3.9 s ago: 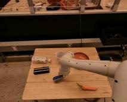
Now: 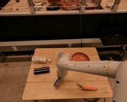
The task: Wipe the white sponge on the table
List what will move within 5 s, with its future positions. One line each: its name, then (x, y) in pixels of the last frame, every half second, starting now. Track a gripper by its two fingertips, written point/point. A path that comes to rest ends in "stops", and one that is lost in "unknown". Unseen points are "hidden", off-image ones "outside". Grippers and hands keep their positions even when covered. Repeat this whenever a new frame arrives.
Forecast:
dark blue flat sponge: (58, 82) (52, 87) (46, 89) (44, 84) (47, 79) (50, 78) (53, 81) (56, 87) (51, 91) (48, 93) (49, 89)
robot's right gripper: (60, 80)/(59, 79) (55, 86)/(54, 86) (47, 86)/(46, 85) (44, 81)/(43, 81) (48, 76)/(47, 76) (54, 76)/(53, 75) (54, 76)/(53, 76) (58, 84)/(57, 84) (56, 90)/(55, 90) (48, 90)/(47, 89) (46, 83)/(46, 83)

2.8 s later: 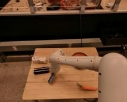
dark blue flat sponge: (52, 78) (55, 85) (53, 90) (48, 93) (48, 90) (50, 86) (51, 81) (56, 83) (55, 90) (49, 92) (44, 88)
robot's right gripper: (54, 76)/(53, 75) (56, 80)/(56, 79) (59, 89)/(58, 89) (51, 90)/(50, 90) (46, 86)/(45, 85) (47, 79)/(46, 79) (52, 77)/(51, 77) (59, 80)/(58, 79) (57, 87)/(56, 87) (51, 89)/(50, 89) (46, 85)/(45, 85)

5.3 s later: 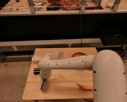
dark blue flat sponge: (44, 85) (46, 80) (52, 79) (53, 81) (56, 87) (54, 95) (45, 96) (44, 87) (47, 82) (53, 80) (56, 86)
robot's right gripper: (45, 82)/(44, 81) (48, 78)/(47, 77) (54, 77)/(53, 76) (54, 77)/(53, 77) (58, 85)/(57, 85) (57, 92)/(56, 92) (47, 92)/(46, 92) (45, 83)/(44, 83) (48, 79)/(47, 78) (56, 77)/(55, 77) (59, 83)/(58, 82)

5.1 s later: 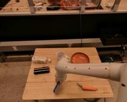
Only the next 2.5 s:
dark blue flat sponge: (57, 87) (55, 96) (47, 94) (44, 88) (46, 81) (47, 81)
robot's right gripper: (59, 85)/(58, 84) (56, 93)/(55, 92) (46, 92)/(45, 91) (45, 85)/(44, 85) (48, 79)/(48, 78) (49, 78)/(48, 78)

